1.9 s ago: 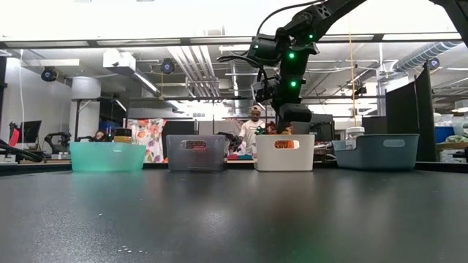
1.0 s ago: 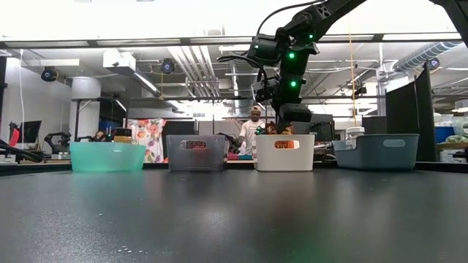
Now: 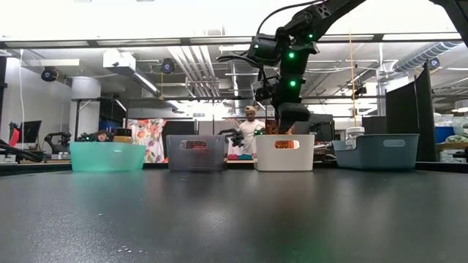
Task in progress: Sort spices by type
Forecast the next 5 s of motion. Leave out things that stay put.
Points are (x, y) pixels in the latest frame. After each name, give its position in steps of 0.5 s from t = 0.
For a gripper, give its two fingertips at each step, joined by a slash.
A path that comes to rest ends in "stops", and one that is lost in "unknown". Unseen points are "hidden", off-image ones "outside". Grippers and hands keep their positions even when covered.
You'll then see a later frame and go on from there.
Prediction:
right gripper: (280, 135)/(279, 130) (289, 119)/(287, 114) (302, 98)/(299, 92) (342, 55)/(337, 49) (409, 14)/(406, 9) outside outside outside outside outside outside

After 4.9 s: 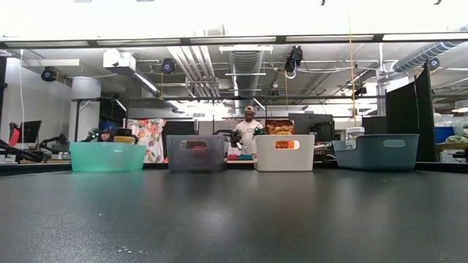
white-labeled bagel seasoning jar: hidden hidden (331, 86) (319, 87) (304, 86) (290, 82) (282, 78) (283, 74) (286, 71) hidden hidden
left gripper: outside outside outside (223, 7)/(218, 10) (236, 32)/(229, 35) (255, 62)/(246, 64) (267, 78)/(256, 78) (272, 88)/(261, 86) (276, 96)/(263, 94) outside outside
right gripper: outside outside (337, 69)/(355, 63) (324, 74)/(342, 66) (310, 73)/(329, 76) (296, 67)/(317, 81) (287, 59)/(308, 78) (283, 42)/(310, 61) (279, 18)/(315, 35) outside outside

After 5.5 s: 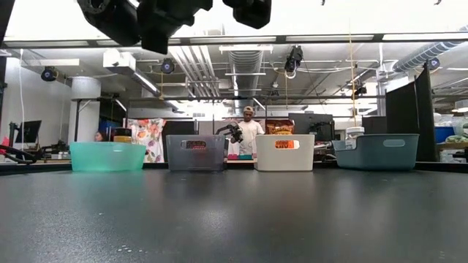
white-labeled bagel seasoning jar: hidden hidden hidden hidden hidden (316, 6) (319, 25) (310, 25) (310, 24) (310, 28) (314, 33)
left gripper: outside outside outside outside outside (280, 17)/(269, 20) (265, 8)/(261, 17) (283, 18)/(274, 39) (316, 34)/(294, 57) (329, 37)/(307, 59) (326, 50)/(309, 66)
right gripper: outside outside outside outside outside outside (305, 13)/(318, 30) (294, 15)/(308, 32) (293, 12)/(308, 30) (296, 16)/(310, 33) (302, 6)/(315, 19)

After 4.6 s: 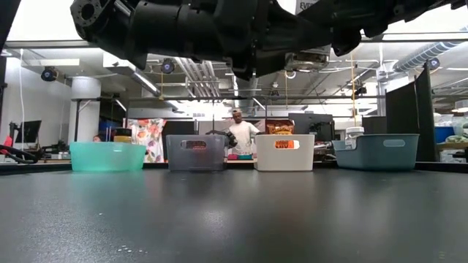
white-labeled bagel seasoning jar: (311, 28) (314, 34) (314, 38) (313, 42) (320, 45) (352, 55) (369, 75) (372, 106) (374, 133) (370, 145) (369, 145)
left gripper: (331, 36)/(309, 58) (325, 54)/(309, 68) (322, 65)/(308, 75) (319, 73)/(307, 81) (322, 64)/(309, 76) (322, 68)/(303, 78) (321, 52)/(302, 64) stops
right gripper: (297, 18)/(310, 34) (303, 3)/(317, 16) (308, 4)/(324, 9) (312, 9)/(331, 6) (320, 11)/(337, 7) (350, 36)/(354, 26) (361, 66)/(379, 58) (363, 96)/(382, 90) (364, 123)/(384, 118) (358, 132)/(380, 129) (355, 126)/(378, 123)

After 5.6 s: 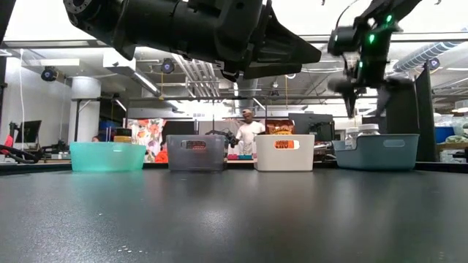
purple-labeled spice jar: hidden hidden hidden hidden hidden hidden hidden hidden hidden (99, 40) (123, 58)
left gripper: (320, 56)/(301, 68) (310, 51)/(294, 68) (147, 56)/(137, 45) outside outside outside outside outside outside (101, 22)/(88, 12) (129, 47)/(115, 39)
right gripper: (350, 118)/(377, 117) (319, 50)/(332, 61) (314, 31)/(320, 45) (297, 48)/(306, 60) (286, 58)/(297, 69) (285, 57)/(297, 69) (283, 57)/(296, 69) (283, 57)/(296, 69) (284, 58)/(296, 69) (297, 71)/(306, 79) (312, 78)/(319, 85)

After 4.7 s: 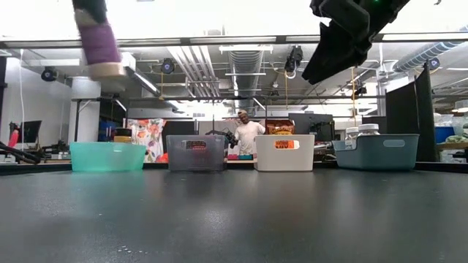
purple-labeled spice jar: (99, 40) (122, 69) (118, 96) (116, 124) (116, 133) (116, 139) (116, 145) stops
left gripper: (101, 22)/(88, 12) (128, 58)/(114, 51) (125, 87)/(111, 80) (124, 117)/(108, 110) (124, 126)/(107, 119) (126, 132)/(108, 125) (126, 135)/(107, 127) (133, 107)/(112, 103) (160, 43)/(132, 46) (173, 31)/(156, 28) (181, 31)/(176, 22)
right gripper: (303, 76)/(310, 83) (312, 78)/(319, 85) (312, 78)/(319, 85) (312, 78)/(319, 85) (312, 78)/(319, 85) (312, 79)/(320, 86) (312, 80)/(320, 86) (304, 70)/(312, 75) (285, 43)/(290, 48) (295, 20)/(301, 25) (310, 1)/(315, 7)

